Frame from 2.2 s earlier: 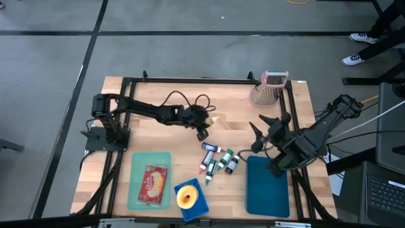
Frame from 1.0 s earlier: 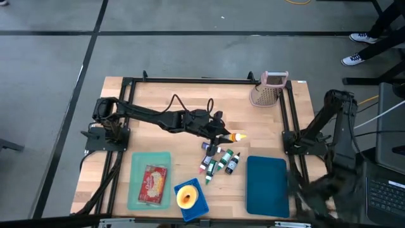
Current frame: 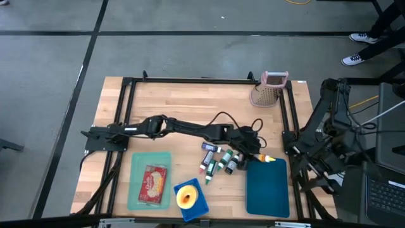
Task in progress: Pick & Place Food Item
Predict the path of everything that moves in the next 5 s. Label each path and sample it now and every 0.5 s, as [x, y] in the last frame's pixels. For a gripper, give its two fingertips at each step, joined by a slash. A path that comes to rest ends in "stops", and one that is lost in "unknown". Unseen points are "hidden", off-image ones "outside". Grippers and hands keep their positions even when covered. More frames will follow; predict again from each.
yellow paint bottle: [264, 158] [266, 165] [266, 172] [264, 171] [261, 164] [258, 159] [256, 154] [254, 149] [251, 143] [249, 144] [247, 151]
dark teal tray: [267, 186] [270, 191] [270, 193] [269, 191] [266, 186] [265, 177] [264, 173] [261, 166] [257, 159] [254, 154] [254, 154]
robot's left gripper: [262, 157]/[261, 160] [263, 164]/[261, 168] [262, 177]/[260, 180] [264, 172]/[262, 176] [259, 167]/[258, 170] [256, 159]/[255, 161] [254, 154]/[253, 157] [249, 145]/[249, 148] [246, 132]/[245, 135] [250, 137]/[248, 145] [249, 137]/[247, 147]
robot's right gripper: [301, 192]/[292, 180] [301, 192]/[291, 181] [301, 192]/[291, 181] [301, 194]/[291, 182] [301, 194]/[291, 183] [300, 195]/[290, 183] [301, 195]/[290, 183] [300, 195]/[290, 184] [300, 196]/[290, 184] [300, 196]/[290, 184] [302, 201]/[291, 190]

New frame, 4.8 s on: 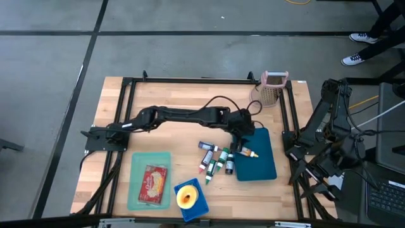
yellow paint bottle: [247, 152] [248, 149] [247, 148] [247, 148] [247, 148] [247, 148] [247, 148] [247, 148] [248, 148] [250, 144] [251, 140]
blue paint bottle: [209, 147] [209, 147] [209, 147] [209, 147] [209, 147] [209, 147] [211, 144] [230, 147] [242, 151] [242, 157] [238, 164]
robot's left gripper: [251, 132]/[249, 142] [254, 146]/[250, 156] [211, 131]/[211, 140] [205, 126]/[206, 134] [203, 137]/[203, 145] [207, 140]/[206, 148] [208, 141]/[208, 146] [227, 139]/[226, 144] [244, 145]/[242, 150] [249, 143]/[246, 151] [250, 147]/[246, 155]
robot's right gripper: [299, 197]/[289, 186] [308, 205]/[296, 194] [308, 208]/[298, 200] [281, 180]/[274, 168] [281, 178]/[275, 166] [283, 180]/[276, 169] [283, 180]/[276, 169] [284, 180]/[276, 169] [284, 181]/[276, 169] [287, 185]/[279, 173] [302, 179]/[291, 170]

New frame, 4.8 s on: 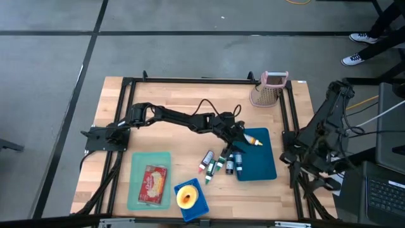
pink paint bottle: [206, 161] [205, 161] [204, 161] [204, 161] [203, 161] [205, 160] [205, 158] [204, 158] [217, 153] [238, 144] [248, 145]
robot's left gripper: [249, 145]/[246, 153] [249, 150]/[245, 158] [237, 165]/[233, 173] [238, 159]/[234, 167] [209, 139]/[210, 147] [204, 142]/[207, 148] [208, 150]/[212, 156] [208, 153]/[212, 158] [232, 149]/[234, 154] [246, 142]/[246, 147] [256, 145]/[256, 149]
robot's right gripper: [303, 198]/[291, 190] [292, 168]/[283, 159] [288, 170]/[279, 161] [288, 170]/[280, 161] [290, 170]/[281, 162] [291, 170]/[282, 162] [296, 173]/[285, 166] [301, 176]/[290, 170] stops

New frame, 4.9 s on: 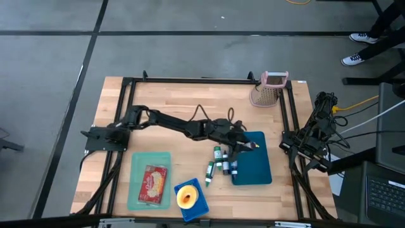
pink paint bottle: [247, 145] [249, 147] [251, 153] [252, 158] [252, 158] [252, 158] [252, 158] [252, 158] [253, 158] [255, 161] [257, 164]
dark green paint bottle: [209, 174] [209, 174] [209, 174] [209, 174] [209, 174] hidden [206, 170] [213, 168] [219, 167] [228, 161] [237, 155]
robot's left gripper: [254, 144]/[253, 149] [259, 147]/[259, 151] [262, 144]/[261, 152] [237, 139]/[237, 149] [210, 157]/[213, 165] [210, 164]/[214, 171] [208, 164]/[213, 170] [209, 165]/[212, 169] [226, 161]/[228, 165] [256, 150]/[257, 154] [257, 145]/[257, 152]

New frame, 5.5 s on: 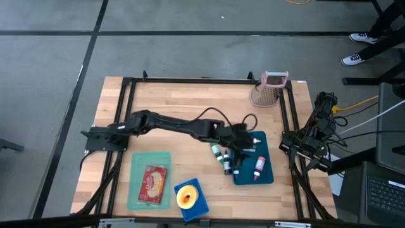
green paint bottle: [217, 153] hidden hidden hidden hidden hidden [249, 159] [251, 159] [250, 160] [249, 163] [249, 163]
robot's left gripper: [253, 146]/[252, 157] [225, 152]/[221, 161] [223, 150]/[218, 158] [221, 146]/[215, 153] [217, 152]/[213, 158] [217, 158]/[215, 162] [243, 158]/[240, 162] [257, 154]/[255, 158] [257, 153]/[253, 162] [240, 159]/[236, 167] [227, 169]/[222, 175]

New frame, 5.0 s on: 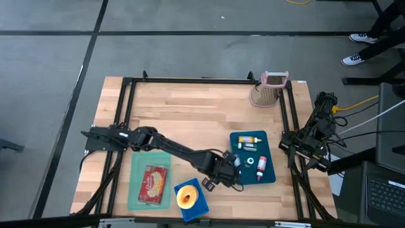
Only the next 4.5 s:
black paint bottle: hidden hidden [232, 160] [231, 159] [230, 158] [224, 151] [222, 142] [235, 135] hidden hidden
robot's left gripper: [227, 169]/[222, 175] [228, 165]/[223, 170] [231, 164]/[226, 168] [233, 161]/[228, 166] [229, 162]/[224, 167] [227, 162]/[224, 165] [225, 140]/[221, 143] [249, 140]/[247, 143] [261, 143]/[259, 150] [265, 146]/[262, 155]

